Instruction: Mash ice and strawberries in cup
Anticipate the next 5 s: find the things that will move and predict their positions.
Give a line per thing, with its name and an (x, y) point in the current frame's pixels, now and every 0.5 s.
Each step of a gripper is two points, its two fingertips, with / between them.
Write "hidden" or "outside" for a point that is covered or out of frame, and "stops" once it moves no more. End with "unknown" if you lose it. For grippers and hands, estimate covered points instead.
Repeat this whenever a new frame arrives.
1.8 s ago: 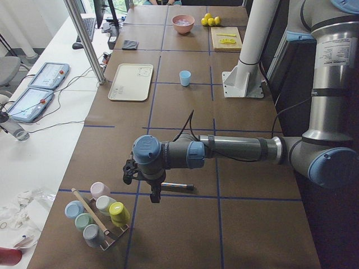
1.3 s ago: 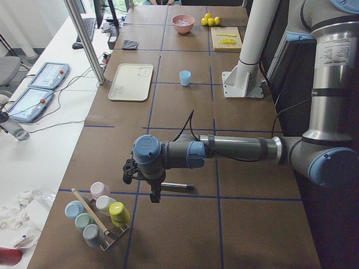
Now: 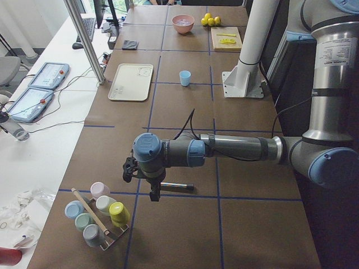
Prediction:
ice cube: (181, 24) (181, 24) (181, 24) (181, 24) (181, 24) (181, 24) (181, 24) (180, 23) (180, 23) (176, 24) (170, 26)
robot's right gripper: (176, 6)/(176, 2) (179, 12)/(178, 8) (181, 19)/(180, 14) (182, 22)/(181, 17) (181, 23)/(180, 19) (181, 24)/(181, 20) (182, 25)/(181, 21) (182, 25)/(181, 22) (182, 24)/(181, 23) (178, 18)/(178, 17) (169, 17)/(169, 15)

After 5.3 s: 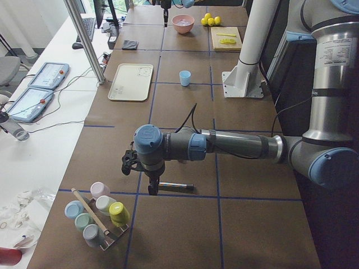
ice cube: (166, 27) (172, 43) (179, 58) (184, 70) hidden hidden hidden hidden hidden hidden hidden
robot's right gripper: (167, 28)/(167, 27) (176, 53)/(176, 51) (185, 65)/(184, 63) (185, 71)/(184, 69) (186, 72)/(186, 70) (187, 74)/(186, 68) (185, 66)/(184, 58) (180, 39)/(179, 32) (179, 23)/(177, 18) (180, 19)/(179, 14) (182, 20)/(182, 16)

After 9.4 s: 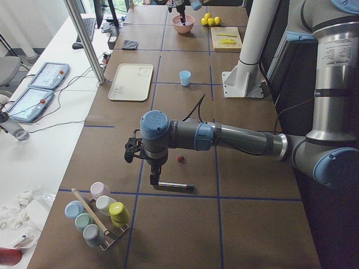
ice cube: (184, 25) (184, 25) (184, 25) (184, 25) (183, 24) (177, 22) (174, 28) (178, 45) (181, 62) hidden hidden
robot's right gripper: (186, 27)/(186, 23) (185, 27)/(185, 23) (185, 27)/(185, 23) (185, 27)/(185, 24) (184, 26)/(184, 24) (180, 21)/(180, 20) (172, 27)/(172, 26) (174, 46)/(174, 44) (181, 62)/(181, 60) (184, 70)/(184, 68) (186, 73)/(186, 71)

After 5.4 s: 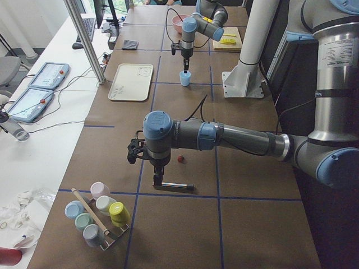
robot's left gripper: (159, 182)/(162, 162) (159, 181)/(161, 161) (157, 178)/(160, 158) (156, 174)/(158, 154) stops
robot's right gripper: (186, 74)/(186, 71) (185, 72)/(184, 65) (174, 49)/(175, 43) (173, 24)/(171, 18) (181, 17)/(177, 11) (186, 20)/(182, 15) (186, 21)/(184, 16) (187, 22)/(185, 18) stops

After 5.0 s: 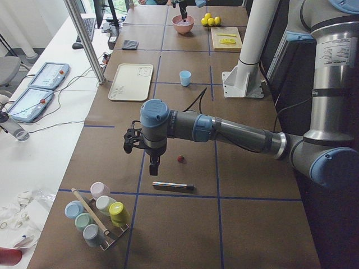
ice cube: (185, 23) (185, 23) (184, 22) (181, 20) (179, 20) (181, 38) (183, 55) (184, 65) (185, 71) hidden hidden
robot's right gripper: (186, 23)/(184, 20) (186, 23)/(184, 21) (186, 23)/(185, 21) (185, 23)/(184, 21) (179, 18)/(178, 17) (174, 33)/(173, 32) (184, 56)/(184, 55) (185, 68)/(185, 66) (186, 72)/(185, 70) (185, 73)/(185, 69) (183, 72)/(183, 65)

